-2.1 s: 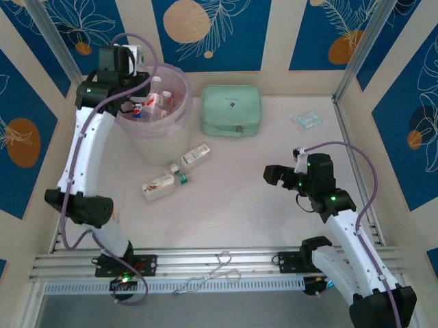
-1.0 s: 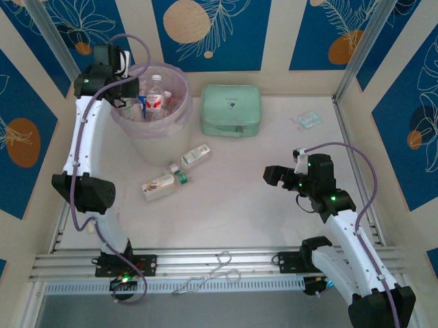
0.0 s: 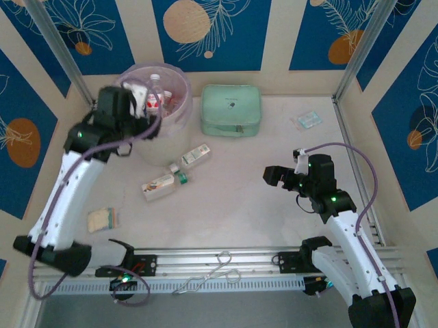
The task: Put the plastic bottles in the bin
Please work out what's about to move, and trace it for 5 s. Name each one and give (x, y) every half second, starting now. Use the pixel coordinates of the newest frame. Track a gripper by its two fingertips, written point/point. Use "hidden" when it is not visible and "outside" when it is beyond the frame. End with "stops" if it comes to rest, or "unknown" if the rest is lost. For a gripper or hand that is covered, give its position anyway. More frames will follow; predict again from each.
green-necked bottle with orange-patterned label: (164, 185) (164, 185) (165, 187) (167, 189) (172, 192) (173, 193) (172, 193) (173, 190) (170, 151) (166, 88) (168, 91)
robot's left gripper: (126, 112)/(153, 119) (137, 167)/(163, 175) (151, 177)/(174, 183) (157, 188)/(179, 192) (164, 192)/(178, 195) (166, 188)/(177, 191) (159, 188)/(183, 194) (163, 197)/(177, 201) (170, 176)/(183, 181) (154, 108)/(168, 110) (155, 101)/(171, 102)

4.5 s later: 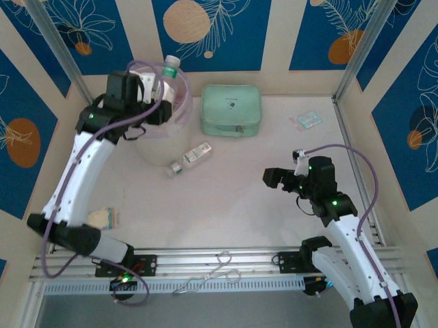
green-necked bottle with orange-patterned label: (166, 88) (168, 91) (171, 94) (171, 105) stops
robot's left gripper: (154, 107)/(168, 109) (155, 101)/(171, 103) (153, 73)/(170, 76) (164, 106)/(171, 107) (158, 95)/(171, 97) (160, 85)/(172, 87) (165, 96)/(174, 98) (152, 80)/(176, 89) (197, 146)/(217, 165) (199, 158)/(215, 175) (188, 147)/(206, 161)
robot's right gripper: (266, 172)/(287, 173) (268, 173)/(289, 174) (267, 172)/(288, 174) (266, 173)/(287, 175) (264, 173)/(284, 174) (261, 173)/(281, 174) (262, 175)/(283, 176) (262, 173)/(283, 174) (270, 169)/(292, 173) (279, 169)/(300, 175) (280, 170)/(301, 177)

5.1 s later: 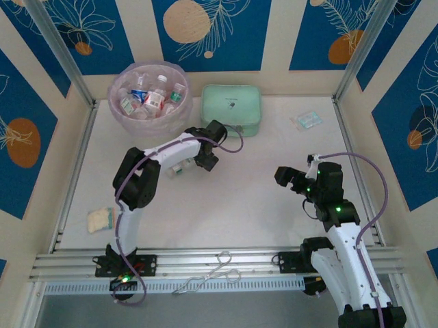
clear square bottle with white label: (190, 161) (197, 171) (204, 181) (214, 166) (184, 96) (160, 69) (160, 82) (160, 94) (160, 99) (161, 98) (159, 102)
water bottle with red and white label: (155, 98) (155, 98) (155, 98) (155, 98) (155, 98) (154, 99) (152, 100) (151, 101) (149, 101) (147, 102) (145, 105)
robot's left gripper: (188, 148)/(206, 163) (203, 172)/(220, 183) (201, 177)/(218, 185) (206, 172)/(218, 178) (184, 79)/(198, 82) (153, 71)/(166, 71) (158, 89)/(169, 91) (155, 90)/(170, 92) (139, 76)/(165, 77) (152, 67)/(164, 67) (153, 77)/(164, 77)

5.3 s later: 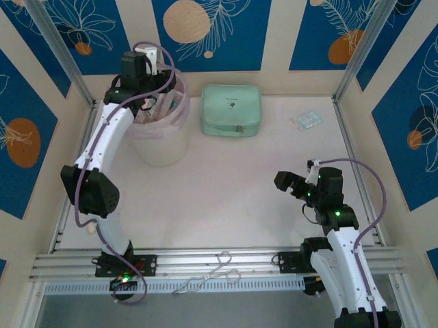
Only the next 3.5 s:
green-necked bottle with orange-patterned label: (168, 109) (168, 109) (168, 109) (168, 109) (170, 108) (176, 104) stops
clear square bottle with white label: (159, 102) (159, 100) (159, 100) (159, 100) (161, 100) (166, 96) stops
white bin with purple liner: (149, 115) (149, 115) (149, 115) (149, 115) (150, 114) (156, 111) stops
water bottle with red and white label: (145, 105) (145, 105) (145, 105) (145, 105) (146, 104) (151, 101) stops
clear bottle with green and white label: hidden (127, 107) (127, 107) (127, 107) (128, 106) (133, 104) stops
robot's left gripper: (157, 77)/(171, 76) (127, 77)/(155, 76) (69, 136)/(92, 119) (106, 180)/(127, 168) (116, 163)/(139, 157) (127, 155)/(151, 155) stops
robot's right gripper: (279, 175)/(299, 182) (277, 175)/(296, 182) (282, 161)/(304, 166) (284, 164)/(308, 166) (282, 161)/(304, 162) (279, 154)/(300, 154) stops

